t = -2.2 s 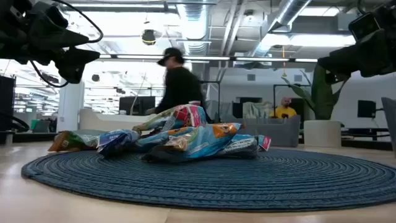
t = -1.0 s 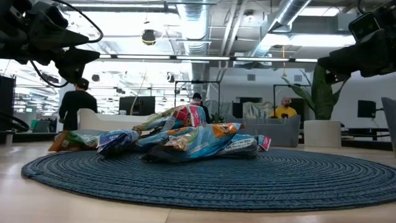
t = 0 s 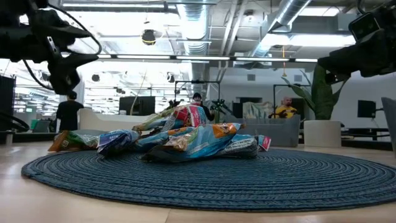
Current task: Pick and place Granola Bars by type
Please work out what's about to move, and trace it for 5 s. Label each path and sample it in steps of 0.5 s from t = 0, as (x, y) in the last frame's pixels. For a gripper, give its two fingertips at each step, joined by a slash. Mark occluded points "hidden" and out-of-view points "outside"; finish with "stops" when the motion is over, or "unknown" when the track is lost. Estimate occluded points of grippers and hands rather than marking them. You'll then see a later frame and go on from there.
green and orange granola bar: (80, 141) (80, 141) (80, 141) (80, 141) (80, 141) (80, 141) (84, 135) (97, 112) (114, 83) (113, 85) hidden
green and red granola bar: (161, 120) (161, 120) (160, 121) (158, 121) (158, 121) (158, 121) (158, 122) (159, 125) (161, 129) stops
robot's left gripper: (98, 59)/(92, 39) (108, 58)/(108, 40) (112, 53)/(114, 35) (128, 80)/(136, 68) (96, 104)/(105, 94) (78, 140)/(85, 135) (87, 150)/(93, 147) (103, 110)/(104, 110) (110, 82)/(111, 82) (110, 94)/(115, 92) (152, 64)/(153, 57)
robot's right gripper: (329, 58)/(318, 63) (313, 68)/(307, 69) (308, 28)/(303, 39) (308, 18)/(304, 29) (279, 31)/(281, 41) (276, 41)/(278, 50) (280, 43)/(282, 52) (277, 47)/(280, 54) (271, 44)/(273, 52) stops

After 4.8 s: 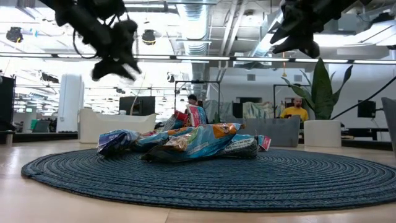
teal and orange granola bar: (163, 138) (163, 138) (163, 138) (163, 138) (163, 138) (164, 139) (163, 136) (158, 113) (146, 78) (129, 84) hidden
light blue and red granola bar: (186, 121) (186, 121) (186, 121) (186, 121) (187, 121) (193, 122) (198, 123) (212, 125) (227, 137) stops
green and red granola bar: (161, 129) (161, 129) (161, 129) (161, 129) (161, 130) (164, 132) (166, 133) (161, 136) (157, 138) stops
robot's left gripper: (138, 78)/(143, 71) (154, 71)/(154, 62) (158, 101)/(154, 93) (154, 114)/(143, 107) (167, 132)/(158, 130) (164, 150)/(153, 148) (165, 152)/(158, 151) (149, 129)/(148, 128) (147, 82)/(148, 81) (127, 91)/(128, 91) (117, 94)/(121, 94)
robot's right gripper: (270, 44)/(273, 52) (281, 41)/(281, 49) (292, 39)/(290, 48) (296, 39)/(293, 49) (295, 39)/(292, 48) (297, 42)/(294, 50) (298, 42)/(295, 51) (298, 43)/(295, 51) (297, 41)/(293, 49) (270, 32)/(269, 38) (269, 34)/(268, 40)

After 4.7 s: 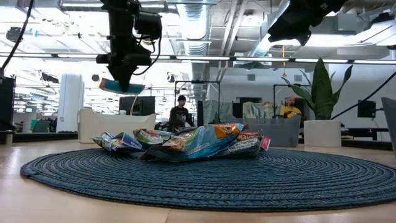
light blue and orange granola bar: (194, 143) (194, 143) (194, 143) (194, 143) (194, 143) (202, 144) (208, 143) (204, 130) (197, 114) (191, 121) (189, 140)
round blue woven placemat: (213, 176) (213, 176) (213, 176) (213, 176) (213, 176) (218, 175) (224, 176) (222, 179) (219, 181) stops
robot's left gripper: (121, 92)/(123, 92) (119, 94)/(126, 94) (169, 61)/(171, 50) (174, 64)/(177, 51) (191, 100)/(201, 90) (200, 141)/(210, 137) (205, 148)/(212, 146) (205, 146)/(205, 146) (201, 105)/(201, 105) (195, 117)/(195, 117) (187, 147)/(187, 147)
robot's right gripper: (269, 34)/(268, 40) (270, 33)/(269, 40) (279, 24)/(275, 33) (305, 20)/(298, 32) (325, 27)/(315, 39) (326, 30)/(316, 41) (323, 29)/(313, 40) (323, 29)/(313, 40) (323, 29)/(313, 40) (322, 29)/(313, 40) (319, 30)/(310, 41)

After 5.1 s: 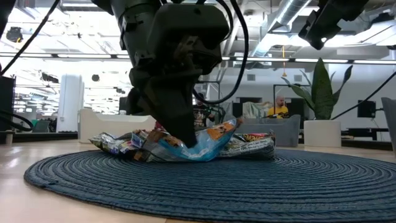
light blue and orange granola bar: (189, 144) (188, 143) (188, 143) (184, 141) (178, 138) (183, 97) (159, 49) (118, 67) hidden hidden hidden
round blue woven placemat: (220, 182) (220, 182) (220, 182) (216, 183) (210, 184) (206, 185) stops
robot's left gripper: (188, 146)/(188, 146) (195, 143)/(201, 140) (192, 147)/(206, 139) (185, 158)/(198, 153) (179, 157)/(181, 157) (184, 108)/(185, 108) (167, 47)/(168, 47) (114, 73)/(115, 73) (120, 87)/(125, 86) (142, 80)/(149, 75) (162, 59)/(162, 50)
robot's right gripper: (318, 29)/(309, 39) (316, 28)/(307, 38) (316, 27)/(307, 38) (314, 29)/(305, 39) (313, 29)/(305, 39) (314, 29)/(305, 39) (301, 23)/(294, 33) (269, 1)/(266, 10) (260, 10)/(259, 18) (260, 12)/(259, 20) (269, 17)/(267, 25)

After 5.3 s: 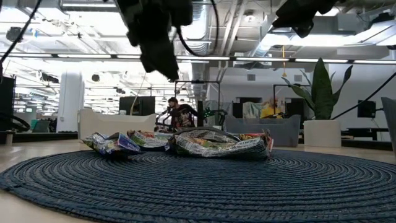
white and teal granola bar: (222, 147) (224, 147) (225, 147) (227, 147) (214, 119) (202, 90) (173, 84) (138, 93) hidden hidden hidden
robot's left gripper: (177, 80)/(176, 73) (199, 108)/(197, 103) (199, 134)/(193, 129) (197, 158)/(193, 157) (197, 155)/(195, 154) (196, 103)/(197, 100) (152, 86)/(153, 85) (117, 90)/(119, 91) (107, 96)/(110, 99) (130, 87)/(136, 88) (162, 31)/(165, 24)
robot's right gripper: (277, 17)/(274, 26) (283, 23)/(280, 31) (286, 27)/(282, 35) (289, 29)/(285, 37) (295, 24)/(289, 34) (288, 20)/(283, 29) (266, 23)/(265, 30) (262, 29)/(262, 35) (262, 30)/(262, 35) (265, 33)/(266, 39) (260, 59)/(261, 65)

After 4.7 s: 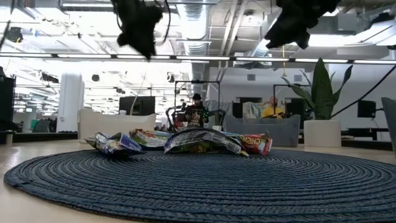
light blue and red granola bar: (233, 139) (233, 139) (233, 139) (235, 140) (237, 141) (222, 109) hidden hidden hidden hidden hidden
robot's left gripper: (151, 61)/(155, 57) (158, 34)/(161, 25) (138, 23)/(139, 12) (132, 18)/(133, 7) (132, 18)/(133, 7) (132, 18)/(133, 7) (132, 18)/(133, 7) (132, 19)/(133, 8) (128, 27)/(128, 18) (131, 34)/(129, 25) (128, 33)/(126, 22)
robot's right gripper: (265, 40)/(266, 47) (255, 67)/(256, 73) (237, 100)/(244, 111) (236, 140)/(244, 143) (238, 142)/(242, 143) (217, 110)/(218, 111) (247, 96)/(248, 96) (257, 99)/(260, 98) (233, 66)/(236, 71) (242, 50)/(242, 59) (236, 107)/(240, 111)

